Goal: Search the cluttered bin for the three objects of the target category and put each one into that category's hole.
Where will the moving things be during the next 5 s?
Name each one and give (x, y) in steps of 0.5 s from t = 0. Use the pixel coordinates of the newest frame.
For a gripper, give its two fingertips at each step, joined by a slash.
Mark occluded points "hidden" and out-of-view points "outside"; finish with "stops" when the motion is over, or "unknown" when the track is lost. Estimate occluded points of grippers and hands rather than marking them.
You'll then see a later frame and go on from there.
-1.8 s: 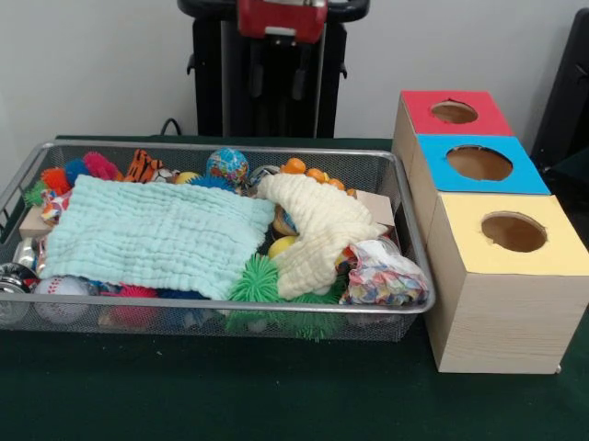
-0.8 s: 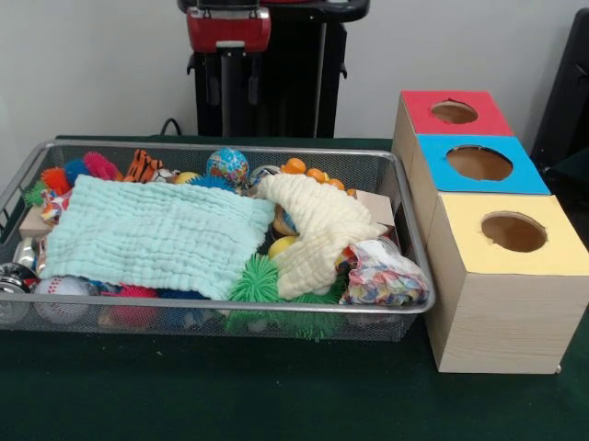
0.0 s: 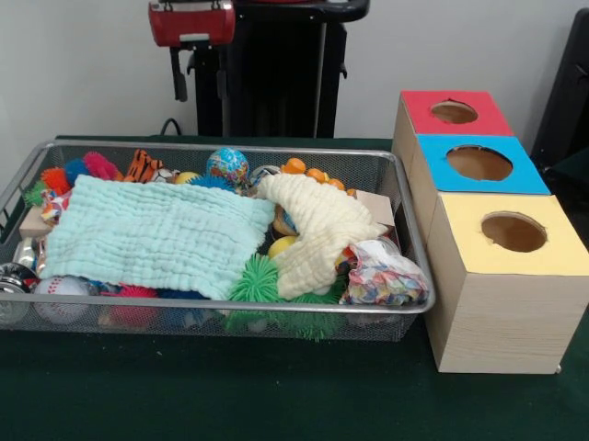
gripper: (216, 97)/(185, 100) (229, 128)/(201, 134) (213, 142)/(185, 147) (189, 149)/(159, 152) (182, 149)/(155, 150) (163, 149)/(137, 148) (123, 157)/(96, 155) (121, 169)/(94, 167) (113, 167)/(85, 165) (123, 153)/(95, 152) (151, 150)/(123, 149)

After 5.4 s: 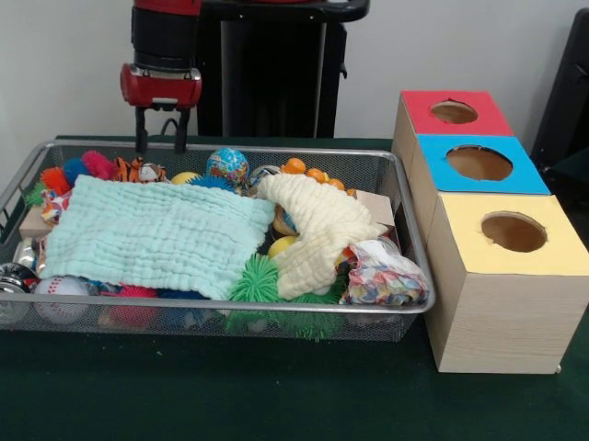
gripper: (172, 152)/(144, 152) (181, 154)/(153, 155) (181, 153)/(153, 154) (177, 149)/(149, 149) (181, 145)/(154, 146) (200, 148)/(173, 149) (187, 152)/(160, 152) (154, 154)/(124, 154) (149, 157)/(119, 156) (156, 159)/(127, 159) (160, 162)/(131, 163)

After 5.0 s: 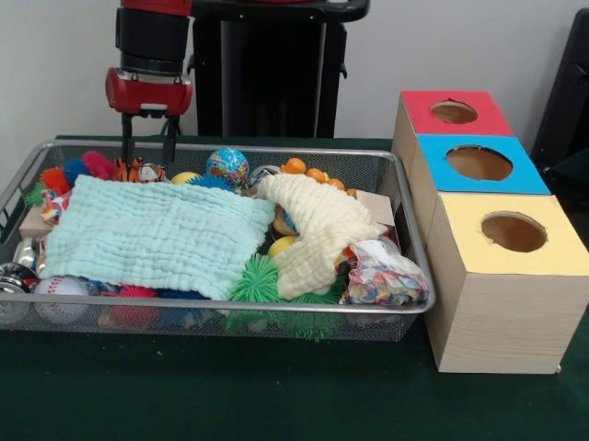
orange striped plush tiger: (138, 174) (138, 174) (138, 174) (140, 174) (141, 175) (137, 175) (132, 176) (120, 173) (113, 148) (124, 127) (168, 111)
gripper: (160, 162)/(131, 163) (160, 163)/(132, 164) (153, 162)/(125, 163) (159, 167)/(132, 168) (169, 175)/(142, 177) (155, 178)/(147, 179) (144, 178)/(144, 178) (131, 171)/(131, 171) (118, 138)/(118, 138) (134, 120)/(134, 120) (184, 103)/(184, 103)

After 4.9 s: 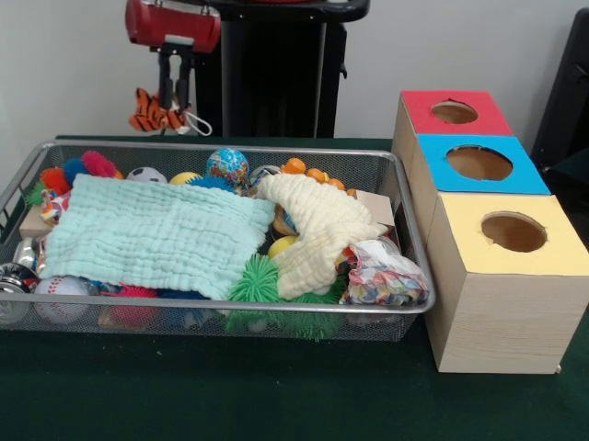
orange striped plush tiger: (157, 115) (213, 95) (268, 81) (313, 70) (352, 61) (386, 58) (413, 68) (421, 83) (427, 78) (435, 62) (435, 49)
gripper: (172, 107)/(172, 107) (226, 86)/(226, 86) (282, 73)/(282, 73) (326, 63)/(326, 63) (366, 54)/(366, 54) (399, 52)/(399, 52) (425, 61)/(425, 61) (433, 77)/(433, 77) (435, 76)/(435, 76) (447, 59)/(447, 59) (447, 43)/(447, 43)

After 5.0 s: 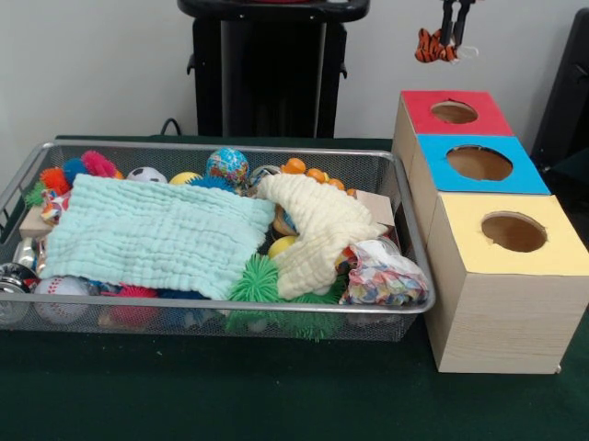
orange striped plush tiger: (435, 49) (436, 43) (446, 44) (456, 44) (463, 48) (455, 57) (452, 59) (463, 51) (472, 53) (464, 67) (460, 86)
gripper: (447, 44)/(447, 44) (447, 37)/(447, 37) (456, 38)/(456, 38) (467, 38)/(467, 38) (478, 40)/(478, 40) (469, 51)/(469, 51) (462, 54)/(462, 54) (474, 45)/(474, 45) (487, 44)/(487, 44) (476, 60)/(476, 60) (473, 78)/(473, 78)

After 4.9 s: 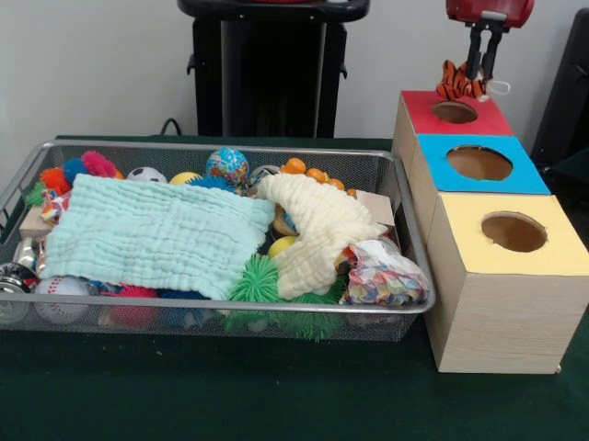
orange striped plush tiger: (461, 84) (456, 97) (454, 103) stops
gripper: (474, 76)/(474, 76) (468, 89)/(468, 89) (465, 98)/(465, 98) (465, 103)/(465, 103) (463, 107)/(463, 107) (468, 109)/(459, 108) (476, 110)/(451, 107) (480, 107)/(454, 103) (494, 90)/(468, 87) (496, 84)/(469, 81) (477, 87)/(451, 85)

